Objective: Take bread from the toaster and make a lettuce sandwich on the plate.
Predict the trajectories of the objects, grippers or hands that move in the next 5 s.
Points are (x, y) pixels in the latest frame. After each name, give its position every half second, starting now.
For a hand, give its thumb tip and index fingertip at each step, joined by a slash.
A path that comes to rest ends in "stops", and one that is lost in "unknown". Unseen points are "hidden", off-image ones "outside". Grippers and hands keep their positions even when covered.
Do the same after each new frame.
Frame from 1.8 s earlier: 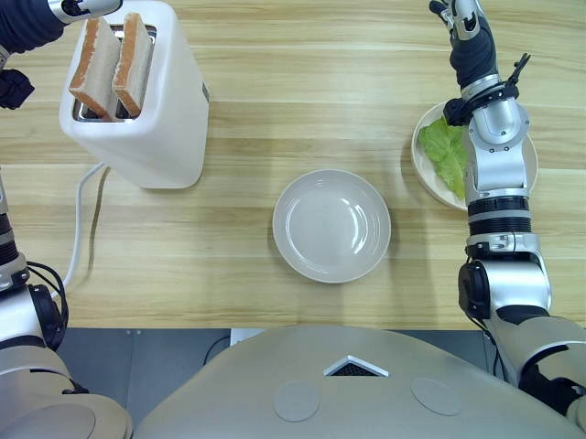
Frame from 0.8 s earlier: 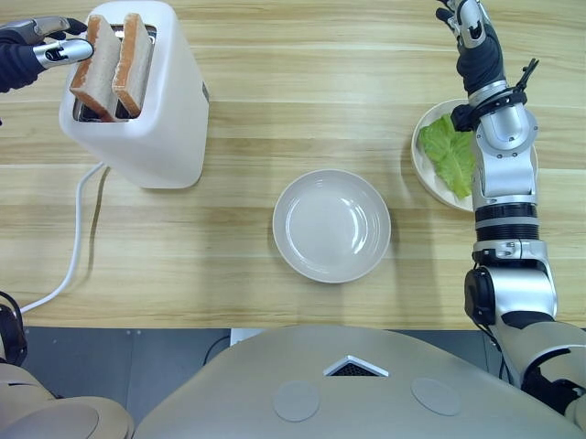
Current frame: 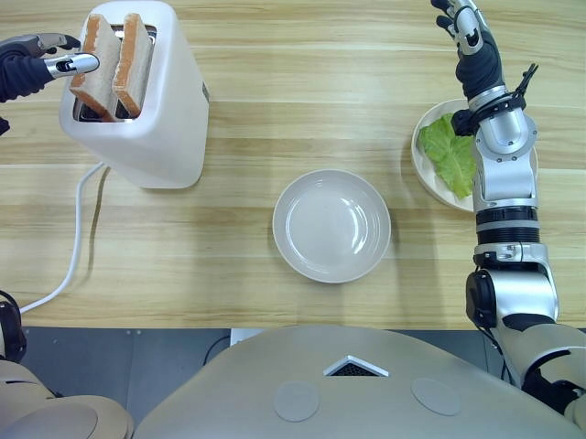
slice of bread: (100, 72) (98, 73) (94, 68) (85, 52) (94, 61) (106, 73) (112, 73) stops
left robot hand: (98, 62)/(81, 43) (107, 76)/(83, 44) (108, 72)/(81, 35) (97, 43)/(72, 12) (110, 53)/(89, 22) (125, 70)/(108, 37) outside (99, 35)/(72, 7) (94, 61)/(75, 33) (88, 64)/(78, 47) (96, 63)/(88, 45)
right robot hand: (463, 10)/(434, 0) (462, 12)/(433, 1) (461, 15)/(434, 1) (460, 19)/(435, 0) (461, 26)/(437, 2) (462, 32)/(439, 6) (460, 36)/(437, 12) (454, 39)/(432, 14) (452, 41)/(431, 16) stops

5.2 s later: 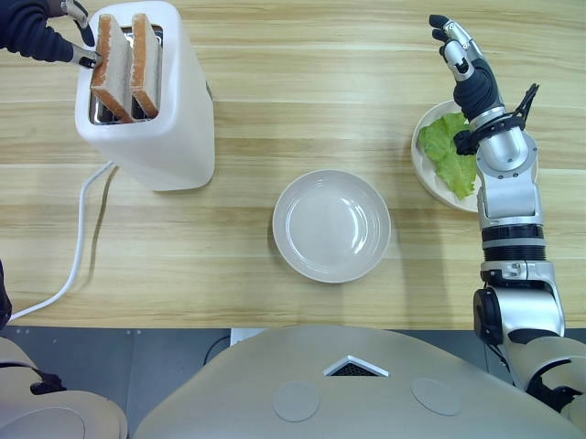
slice of bread: (114, 73) (113, 73) (113, 73) (113, 73) (114, 74) (115, 75) (115, 75) (113, 73) (110, 73) (105, 73) (99, 67)
left robot hand: (100, 62)/(92, 45) (98, 60)/(89, 46) (96, 58)/(89, 44) (98, 56)/(91, 41) (107, 61)/(96, 46) (117, 65)/(100, 48) (131, 62)/(102, 44) (126, 60)/(98, 31) (117, 69)/(94, 45) (111, 69)/(93, 47) (104, 51)/(87, 33)
right robot hand: (451, 43)/(430, 19) (449, 44)/(429, 20) (447, 46)/(429, 23) (445, 50)/(428, 26) (443, 52)/(427, 29) (442, 52)/(426, 30) (441, 53)/(426, 30) (439, 56)/(424, 34) (439, 56)/(425, 34) (437, 58)/(424, 36) (435, 60)/(424, 39)

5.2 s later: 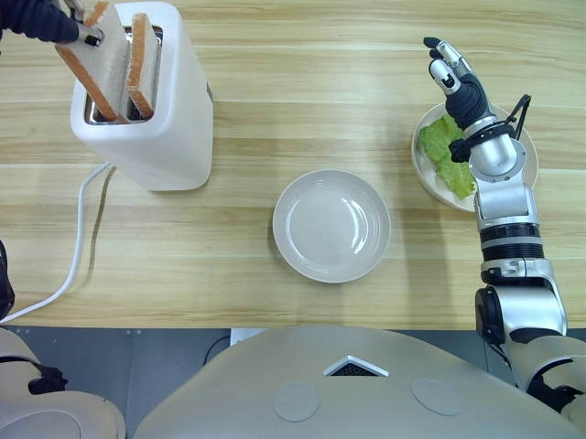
slice of bread: (96, 62) (82, 33) (77, 13) hidden (316, 93) (335, 189) (323, 209) (317, 221) (316, 226) (325, 227) (330, 226)
left robot hand: (102, 39)/(83, 22) (86, 11)/(73, 0) outside outside outside (342, 152)/(339, 141) (322, 173)/(320, 164) (316, 185)/(314, 176) (316, 191)/(313, 181) (325, 183)/(326, 172) (328, 168)/(333, 153)
right robot hand: (434, 61)/(424, 41) (431, 66)/(423, 47) (431, 63)/(424, 44) (432, 52)/(426, 36) (440, 31)/(435, 17) (472, 10)/(474, 0) (504, 73)/(512, 52) (491, 160)/(497, 120) (483, 129)/(500, 97) (468, 139)/(478, 108) (457, 152)/(468, 112)

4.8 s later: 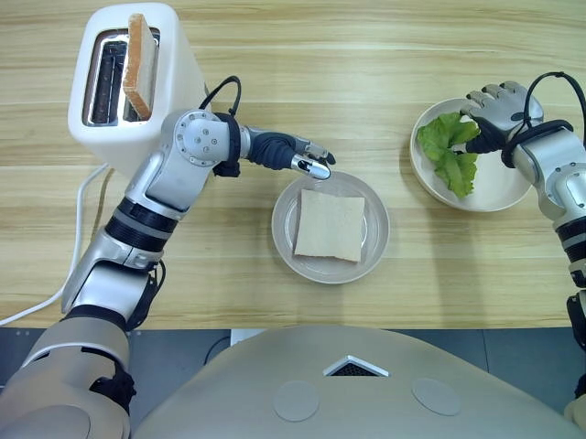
green lettuce leaf: (451, 152) (451, 152) (451, 152) (451, 152) (444, 145) (436, 137) (428, 128) (369, 183) (331, 220) (328, 229) (328, 229)
left robot hand: (329, 175)/(333, 163) (327, 158)/(332, 139) (324, 154)/(330, 135) (321, 155)/(327, 138) (313, 143)/(321, 126) (303, 128)/(314, 110) (293, 112)/(308, 94) (188, 58)/(204, 35) (122, 32)/(141, 0) (137, 56)/(147, 2) (146, 58)/(120, 11)
right robot hand: (453, 148)/(461, 114) (461, 157)/(480, 110) (471, 159)/(477, 123) (468, 158)/(472, 126) (464, 150)/(464, 119) (460, 139)/(456, 111) (455, 129)/(447, 102) (394, 176)/(382, 156) (355, 212)/(338, 188) (358, 217)/(340, 169) (401, 170)/(392, 111)

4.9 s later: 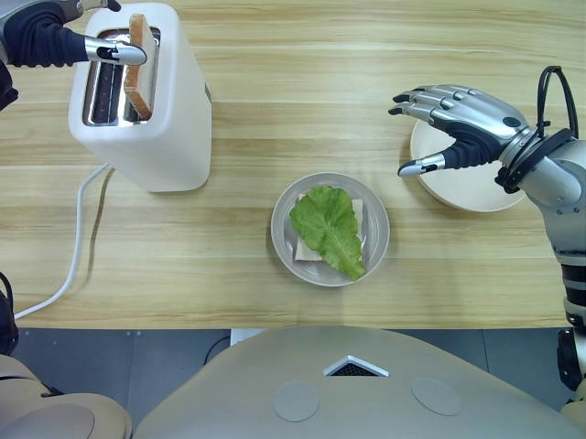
slice of bread: (142, 72) (142, 72) (143, 72) (144, 73) (148, 74) (146, 73) (135, 67) (121, 52) (113, 38) (147, 12) (330, 157)
left robot hand: (146, 57)/(119, 8) (147, 65)/(122, 23) (149, 70)/(127, 37) (155, 68)/(134, 44) (172, 72)/(141, 44) (166, 78)/(141, 44) (144, 65)/(128, 40) (125, 27)/(111, 7) (117, 4)/(107, 0) outside (331, 120)/(327, 104)
right robot hand: (399, 171)/(390, 112) (406, 168)/(401, 111) (411, 166)/(409, 111) (413, 166)/(413, 112) (416, 164)/(419, 110) (421, 161)/(425, 108) (425, 158)/(431, 105) (427, 157)/(433, 105) (430, 156)/(438, 105) (433, 150)/(442, 100) (434, 144)/(444, 94)

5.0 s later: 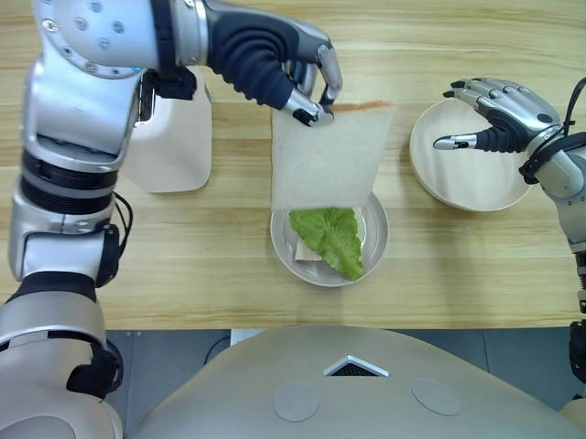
slice of bread: (329, 229) (329, 229) (329, 229) (329, 229) (330, 228) (331, 222) (333, 217) (333, 215) (333, 215) (329, 191) (323, 151)
slice of bread: (330, 157) (337, 198) (333, 212) (333, 218) (336, 219) (335, 211) (335, 203) (334, 200) (334, 200) (329, 177) (320, 137)
green lettuce leaf: (328, 229) (328, 229) (328, 229) (328, 229) (328, 228) (329, 222) (330, 216) (331, 214) (331, 214) (327, 190) (322, 150)
grey round plate: (330, 230) (330, 230) (330, 230) (330, 230) (330, 230) (330, 224) (331, 219) (331, 217) (331, 217) (328, 193) (321, 154)
left robot hand: (331, 120)/(327, 104) (338, 158)/(339, 149) (336, 177)/(337, 168) (340, 185)/(340, 176) (337, 187)/(337, 177) (332, 162)/(338, 136) (327, 138)/(340, 95) (294, 204)/(308, 180) (252, 269)/(260, 266) (257, 260)/(263, 258) (288, 230)/(296, 224)
right robot hand: (434, 144)/(444, 94) (484, 119)/(469, 64) (552, 300)/(395, 208) (400, 249)/(327, 214) (378, 251)/(324, 220) (387, 232)/(332, 198) (396, 213)/(340, 175) (418, 256)/(391, 237) (416, 302)/(408, 299) (402, 287)/(391, 282) (396, 247)/(378, 237)

